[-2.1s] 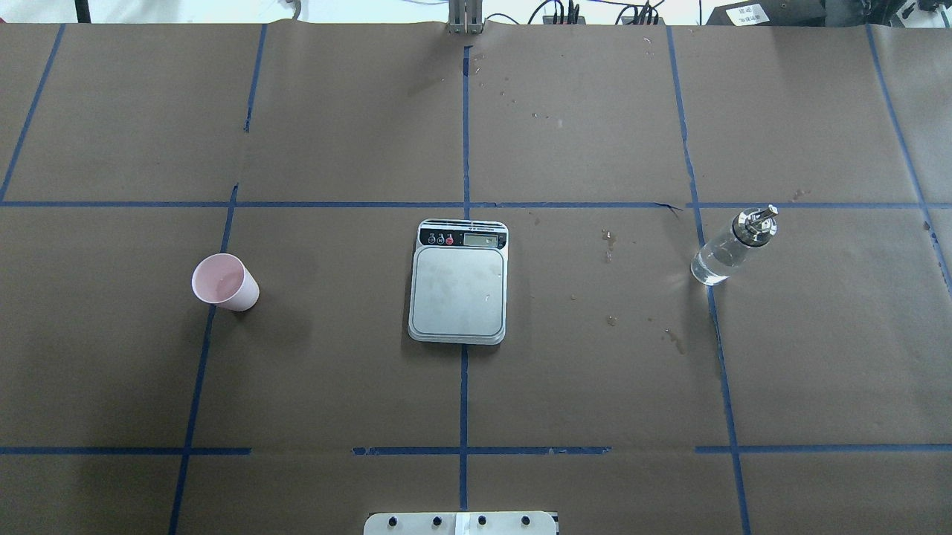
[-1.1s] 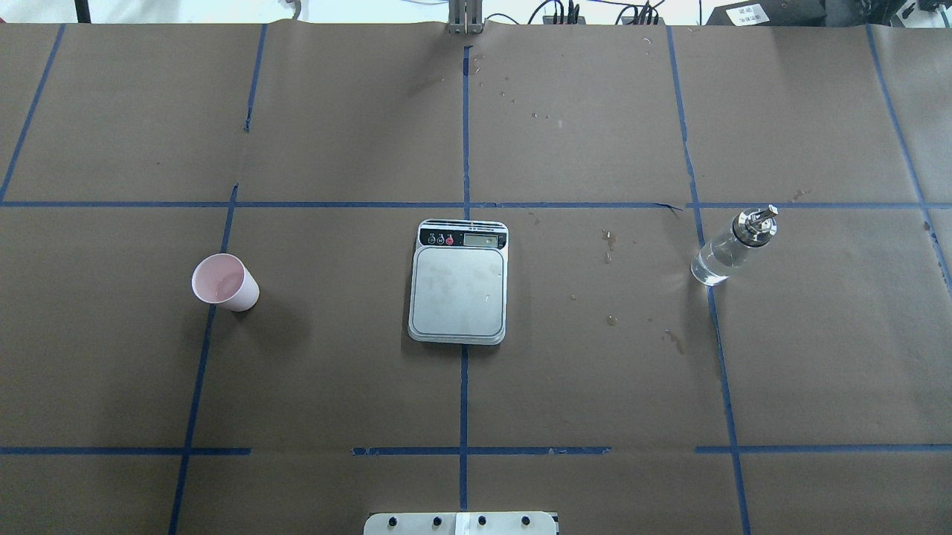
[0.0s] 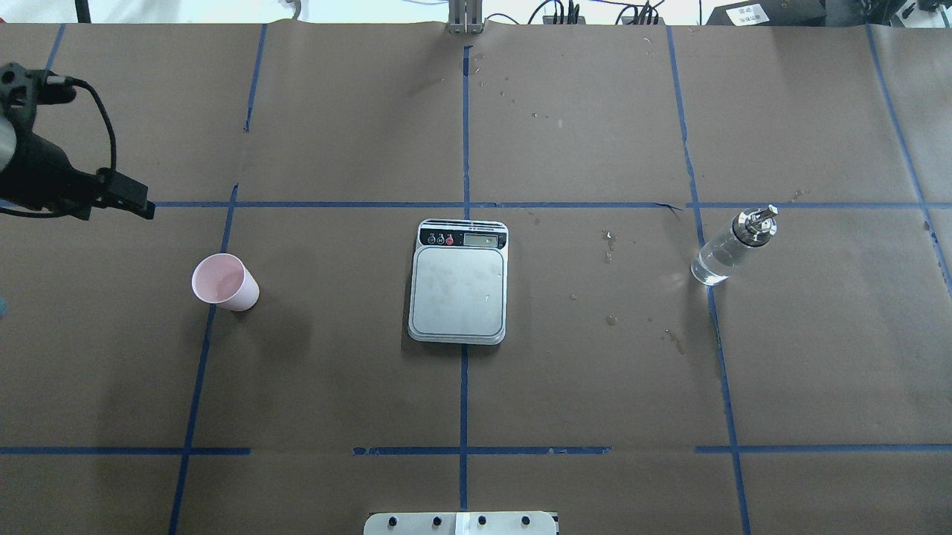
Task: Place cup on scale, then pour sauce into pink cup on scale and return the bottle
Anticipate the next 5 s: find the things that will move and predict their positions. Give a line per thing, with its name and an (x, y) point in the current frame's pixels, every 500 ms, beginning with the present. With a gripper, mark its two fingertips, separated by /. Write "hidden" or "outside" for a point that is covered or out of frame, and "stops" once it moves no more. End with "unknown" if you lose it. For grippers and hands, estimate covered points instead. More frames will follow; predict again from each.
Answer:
pink cup: (226, 282) (226, 282) (226, 282) (226, 282) (227, 280) (236, 265) (316, 227) (432, 244) (460, 259) (460, 272) (457, 275)
robot's left gripper: (91, 212)/(150, 213) (146, 261)/(204, 257) (167, 272)/(224, 270) (173, 279)/(223, 278) (202, 281)/(209, 281) (210, 266)/(212, 266) (288, 229)/(290, 229) (408, 251)/(410, 250) (434, 264)/(435, 264) (436, 275)/(438, 275) (421, 280)/(440, 274)

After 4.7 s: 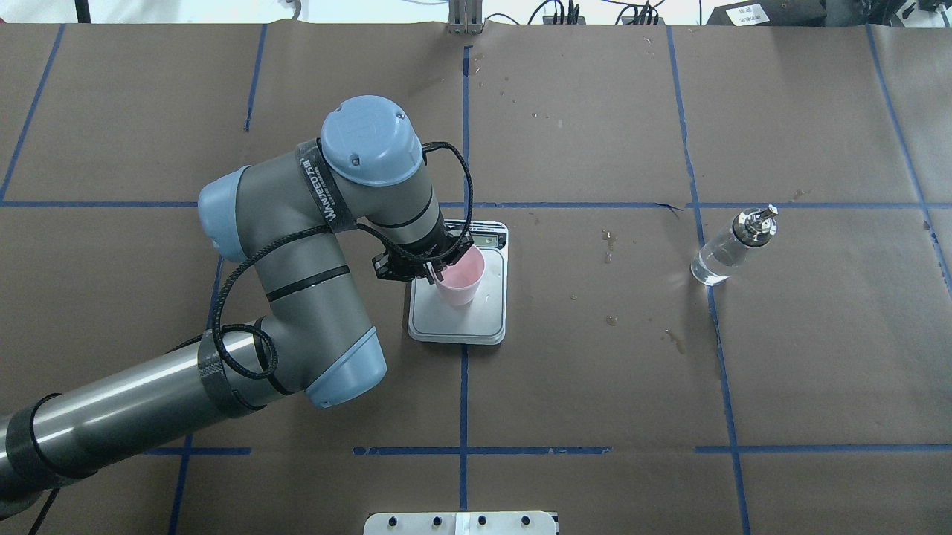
robot's left gripper: (434, 277)/(436, 276) (408, 277)/(447, 265) (348, 230)/(416, 216) (247, 171)/(318, 165) (137, 117)/(211, 122) (52, 92)/(126, 112) outside/(41, 121) outside/(3, 136) outside outside outside
robot's right gripper: outside outside outside outside (824, 259)/(894, 273) (778, 278)/(842, 284) (756, 275)/(816, 277) (729, 264)/(789, 262) (719, 253)/(779, 247) (708, 249)/(767, 241) (709, 251)/(768, 242)

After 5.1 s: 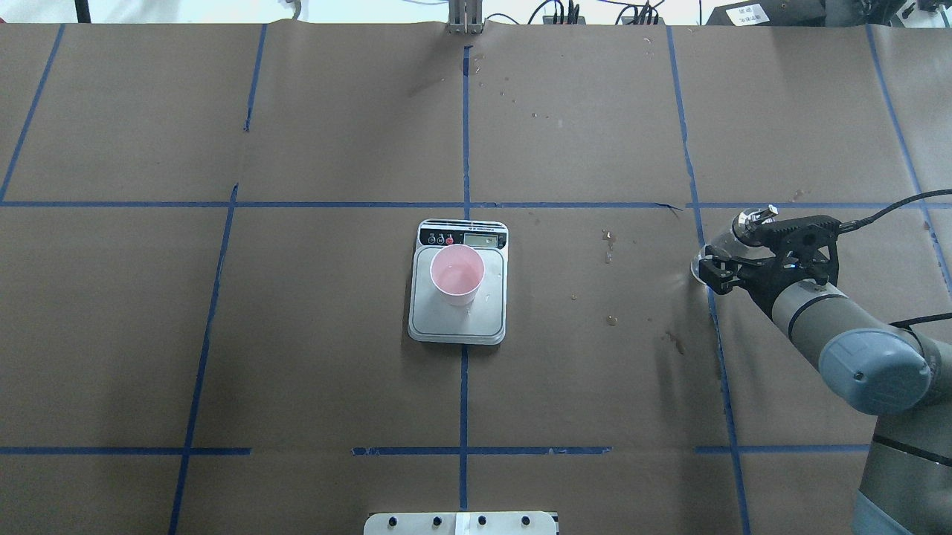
clear glass bottle with metal spout: (732, 248) (732, 248) (732, 248) (732, 248) (732, 248) (732, 239) (730, 206) (713, 167) (658, 148) (628, 154) (606, 178)
robot's right gripper: (708, 251)/(767, 243) (698, 251)/(756, 242) (696, 252)/(753, 244) (695, 253)/(751, 244) (696, 252)/(753, 244) (704, 244)/(749, 237) (705, 212)/(746, 204) (689, 181)/(733, 165) (631, 161)/(673, 138) (611, 154)/(653, 126) (596, 184)/(632, 156)

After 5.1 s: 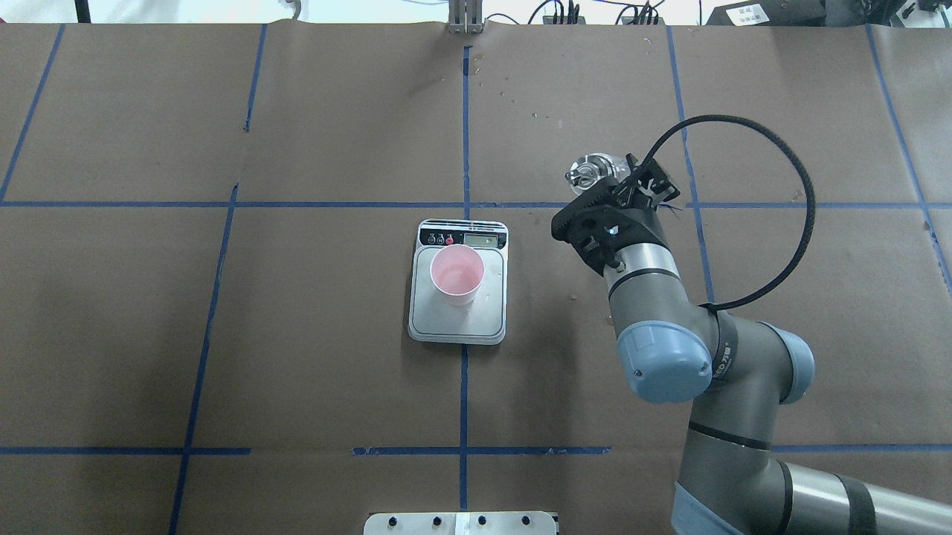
clear glass bottle with metal spout: (602, 184) (590, 191) (578, 198) (568, 197) (565, 190) (563, 182) (559, 173) (558, 169) (558, 169) (557, 179) (548, 185)
robot's right gripper: (593, 191)/(628, 163) (579, 213)/(604, 186) (572, 211)/(588, 183) (562, 206)/(573, 178) (566, 197)/(569, 169) (561, 188)/(557, 161) (563, 180)/(552, 154) (567, 175)/(550, 150) (564, 174)/(550, 149) (560, 187)/(558, 160) (545, 196)/(556, 169)

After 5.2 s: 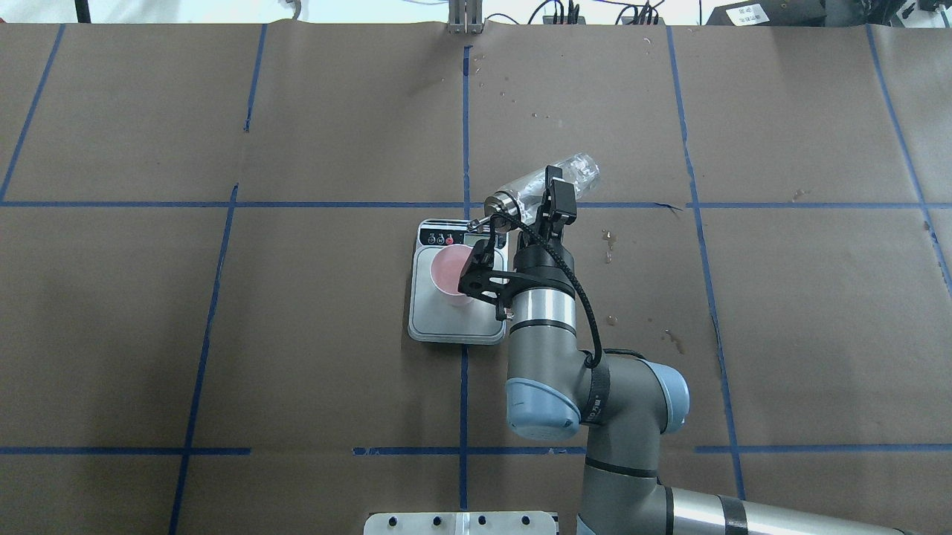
clear glass bottle with metal spout: (543, 187) (550, 185) (601, 170) (669, 158) (701, 181) (720, 205) (730, 228) (729, 242) (726, 247) stops
robot's right gripper: (536, 198)/(553, 171) (529, 194)/(561, 167) (573, 169)/(617, 149) (647, 151)/(693, 143) (670, 179)/(711, 187) (699, 204)/(740, 214) (710, 222)/(751, 235) (706, 236)/(746, 249) (702, 244)/(742, 255) stops

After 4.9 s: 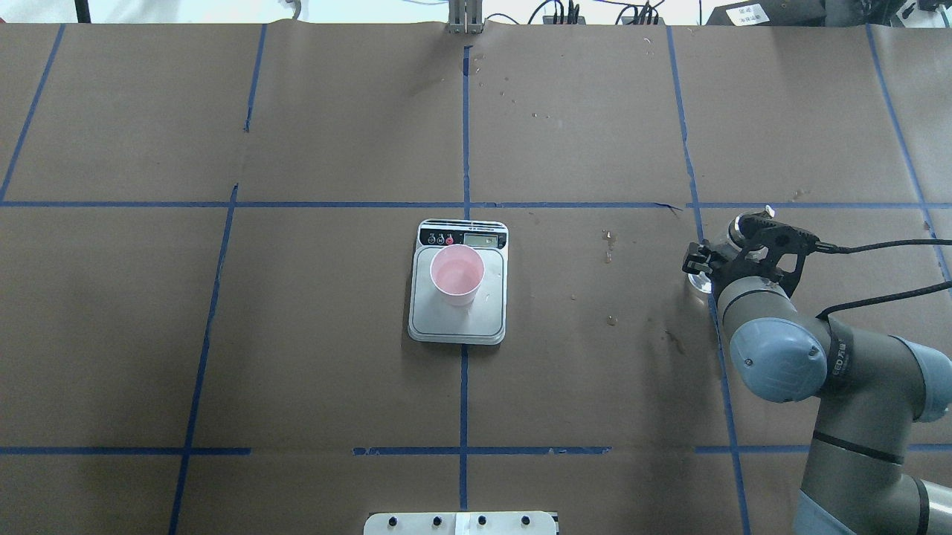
robot's right gripper: (705, 247)/(745, 258) (704, 251)/(744, 262) (703, 250)/(747, 262) (693, 257)/(751, 274) (699, 288)/(760, 306) (703, 331)/(774, 350) (733, 318)/(816, 337) (805, 226)/(890, 235) (925, 153)/outside outside outside

